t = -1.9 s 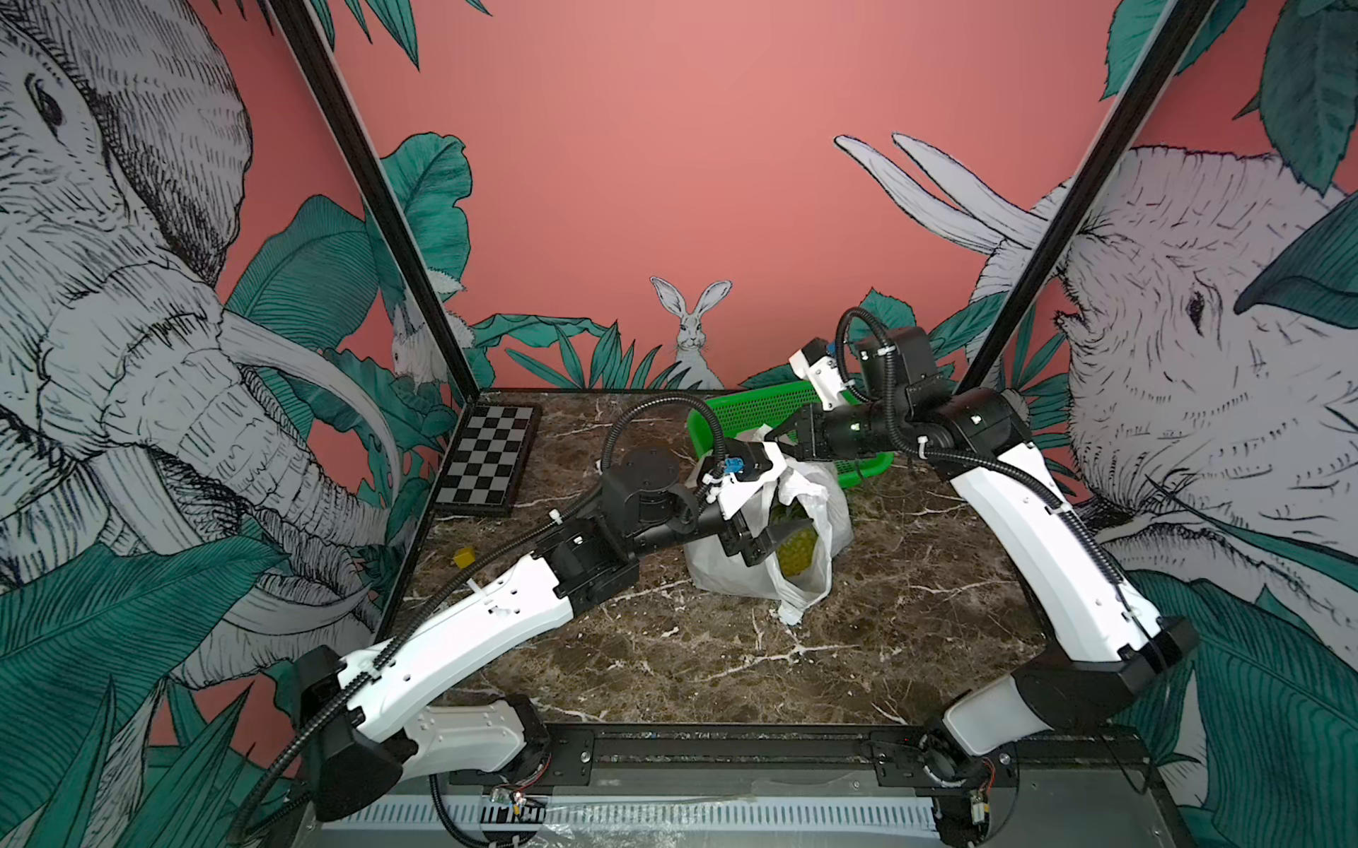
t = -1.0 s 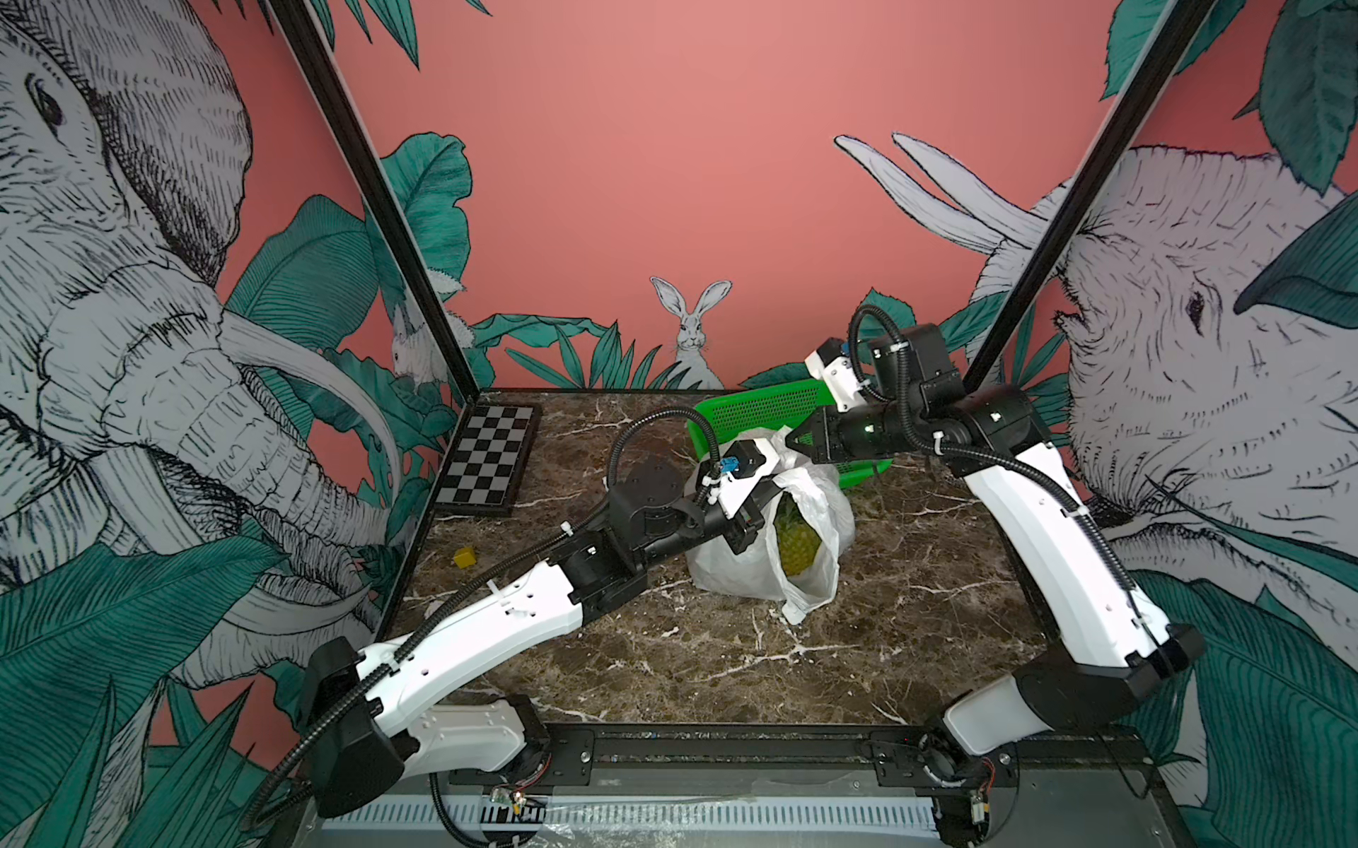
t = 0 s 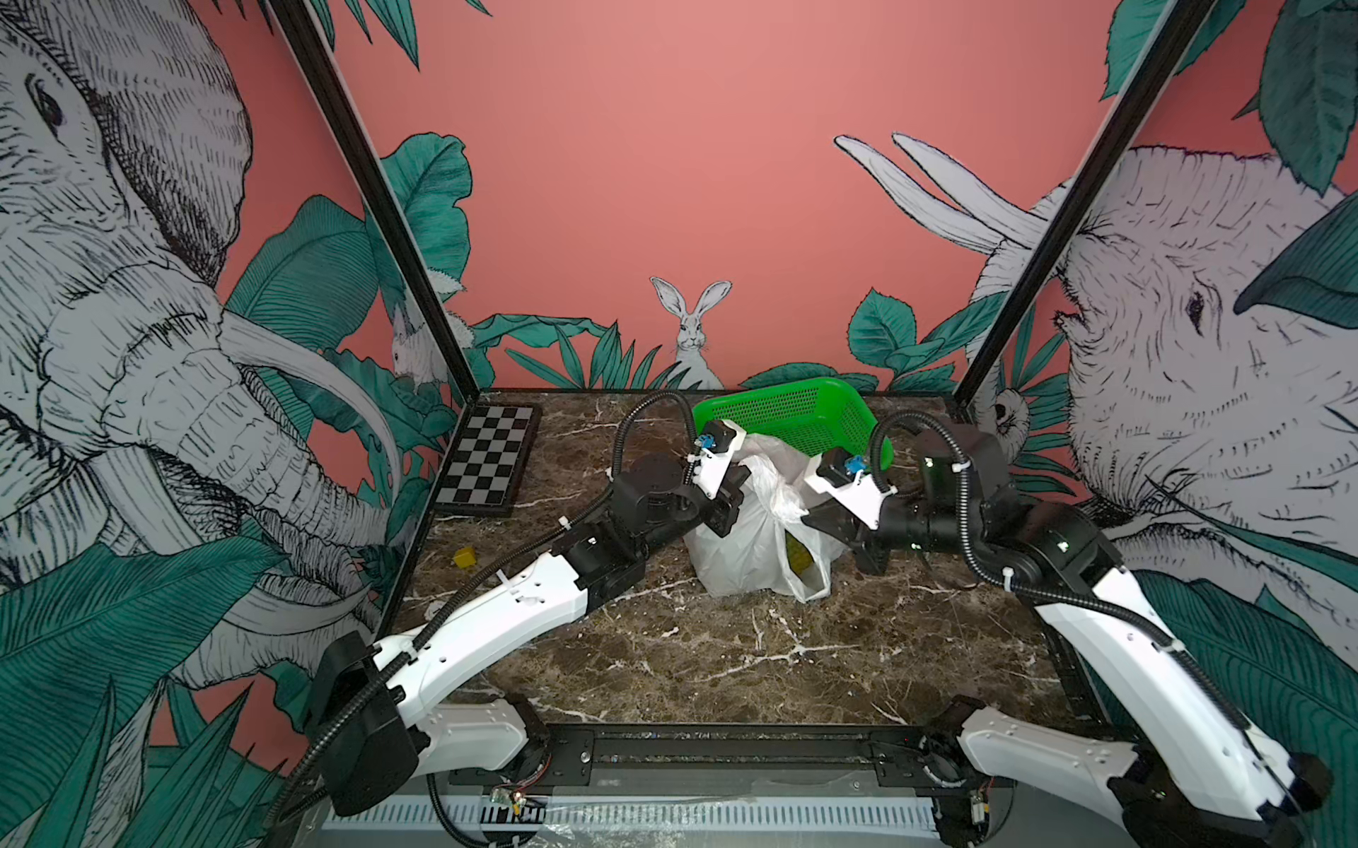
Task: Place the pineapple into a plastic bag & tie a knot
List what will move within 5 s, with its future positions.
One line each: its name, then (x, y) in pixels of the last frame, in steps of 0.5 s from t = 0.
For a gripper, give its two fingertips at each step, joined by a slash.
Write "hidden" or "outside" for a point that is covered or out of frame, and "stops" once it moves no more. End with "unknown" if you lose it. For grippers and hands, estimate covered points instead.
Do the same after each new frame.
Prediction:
robot's left gripper: (748, 464)/(749, 464) (746, 471)/(747, 472) (709, 458)/(745, 507) (765, 439)/(780, 488) (767, 458)/(775, 495) (769, 472)/(773, 507) (773, 495)/(773, 500) stops
robot's right gripper: (802, 520)/(802, 519) (779, 548)/(779, 546) (775, 541)/(775, 539) (776, 538)/(776, 537) (776, 539)/(776, 537) (774, 535)/(774, 533) (772, 534)/(772, 533) (806, 513)/(817, 489) (775, 489)/(799, 518) (768, 480)/(787, 533) (769, 470)/(786, 524)

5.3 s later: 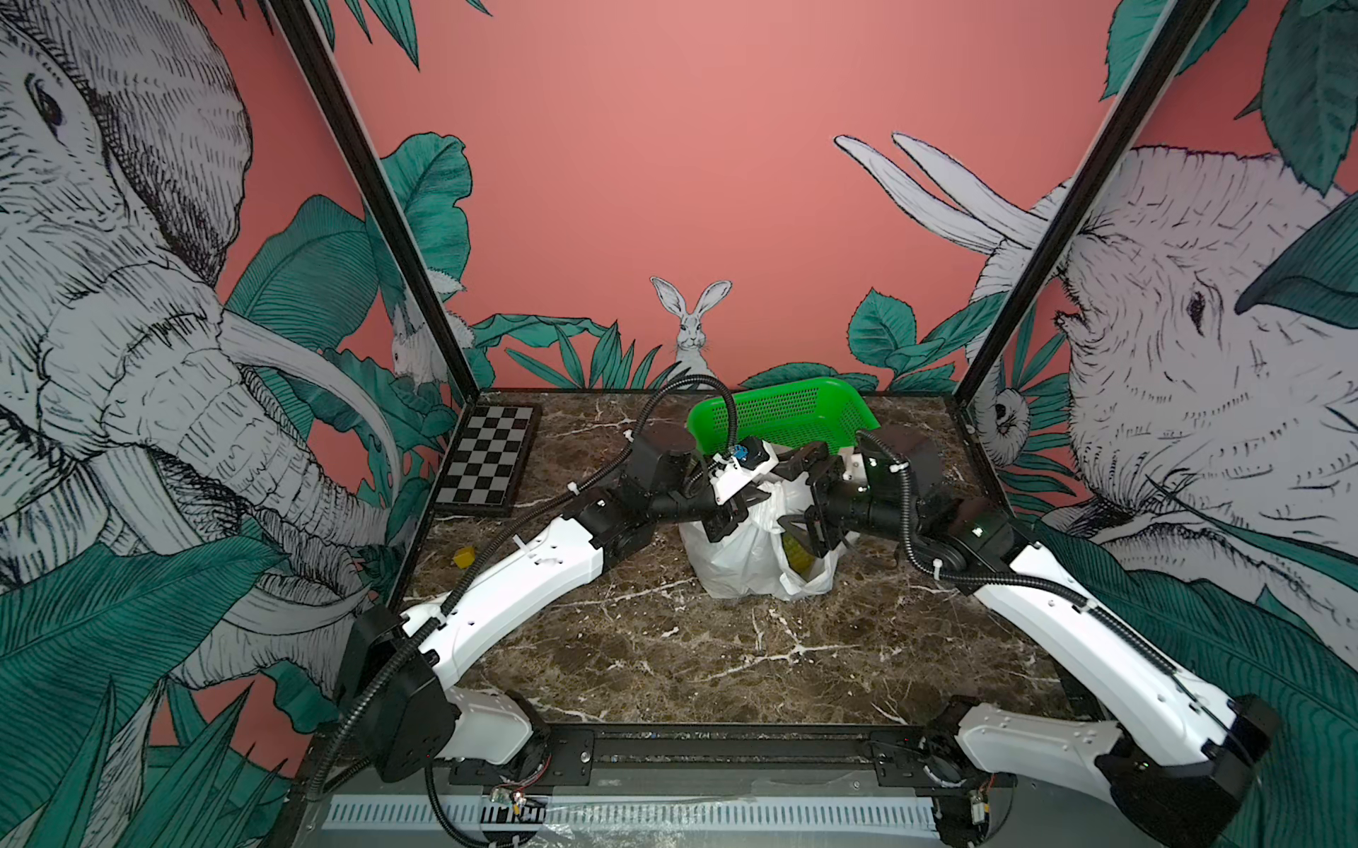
robot's left gripper: (769, 494)/(769, 495) (770, 494)/(770, 495) (771, 504)/(773, 510) (718, 452)/(739, 489) (756, 482)/(759, 488) (777, 517)/(779, 520) (757, 513)/(762, 519) (757, 492)/(761, 498) (764, 481)/(774, 494) stops
robot's right gripper: (763, 463)/(779, 517) (765, 477)/(778, 515) (769, 489)/(770, 492) (779, 497)/(780, 498) (777, 485)/(778, 486) (761, 464)/(762, 464) stops

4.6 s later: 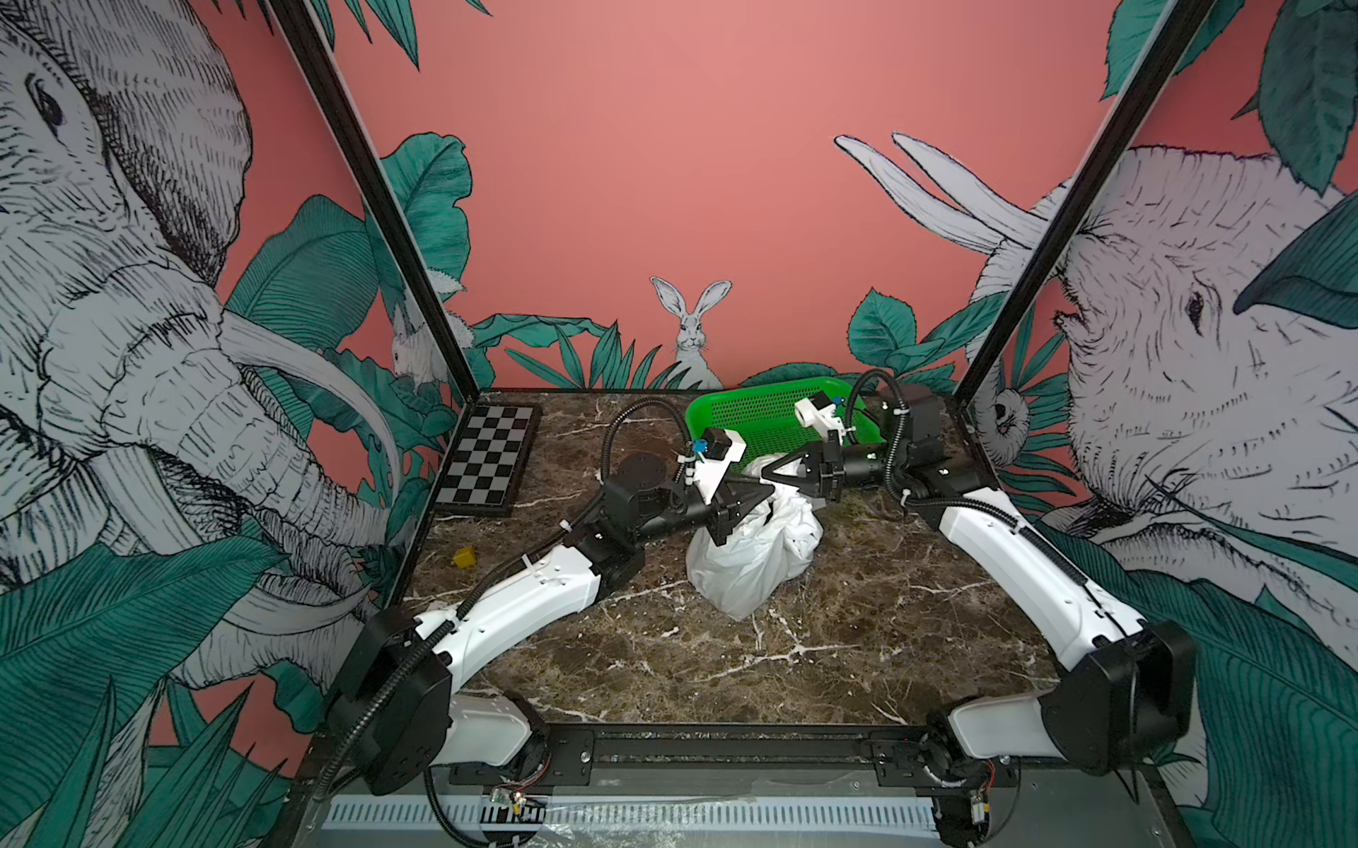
robot's left gripper: (771, 486)/(774, 490) (764, 486)/(768, 491) (764, 488)/(766, 492) (770, 488)/(772, 491) (768, 490)/(769, 490) (767, 492)/(767, 492) (767, 491)/(768, 491) (767, 492)/(767, 492) (746, 492)/(747, 493) (691, 498)/(691, 498) (629, 509)/(630, 510)
robot's right gripper: (762, 474)/(762, 475) (762, 474)/(762, 475) (762, 475)/(762, 476) (760, 476)/(760, 477) (768, 463)/(774, 475) (835, 557)/(853, 530) (797, 562)/(814, 527) (793, 530)/(797, 525) (825, 531)/(826, 530) (860, 546)/(861, 545) (861, 549)/(863, 548)

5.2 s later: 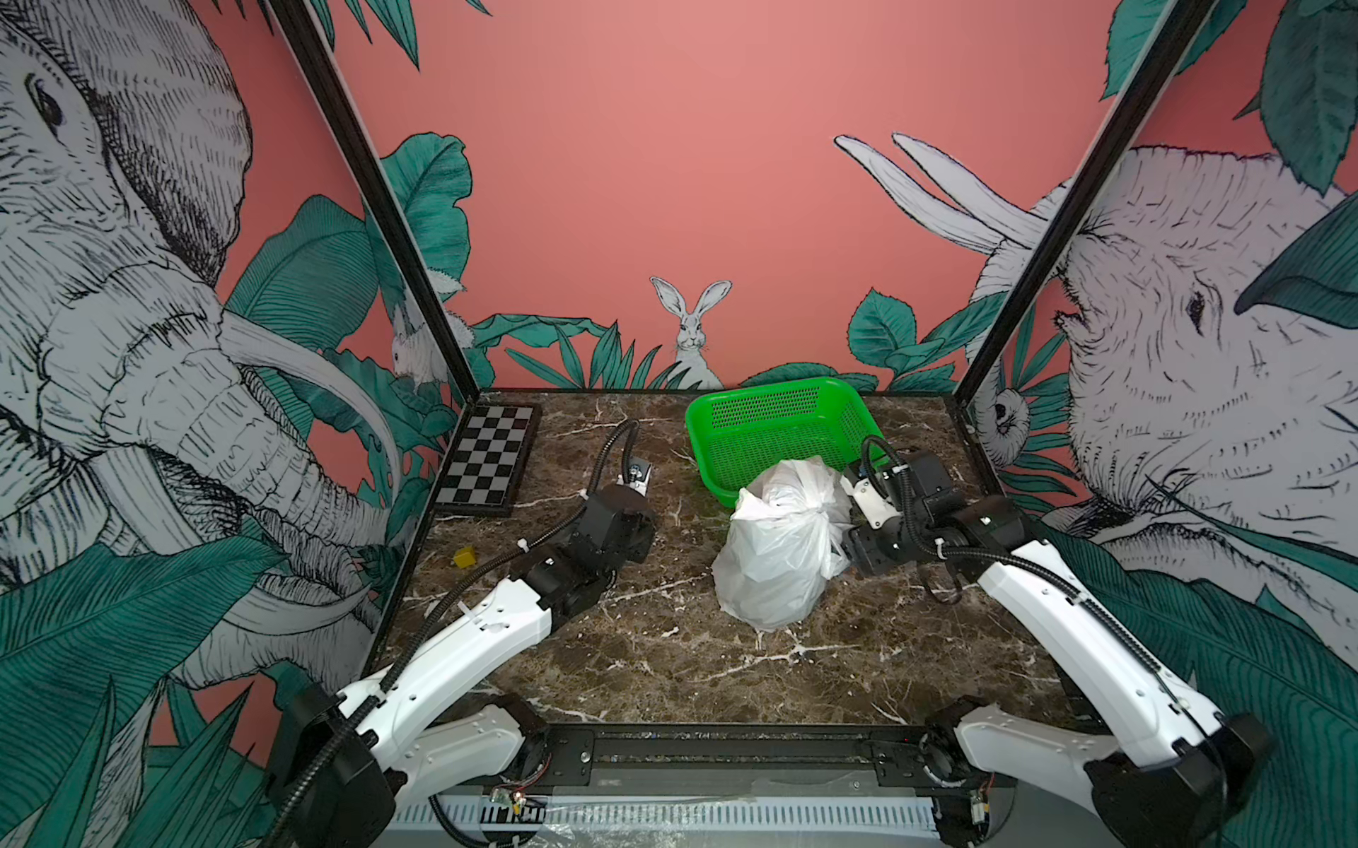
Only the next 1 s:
robot's left gripper: (614, 499)/(647, 511) (508, 516)/(562, 516) (517, 513)/(568, 514)
robot's right gripper: (846, 549)/(879, 533) (912, 535)/(973, 540) (876, 524)/(924, 525)

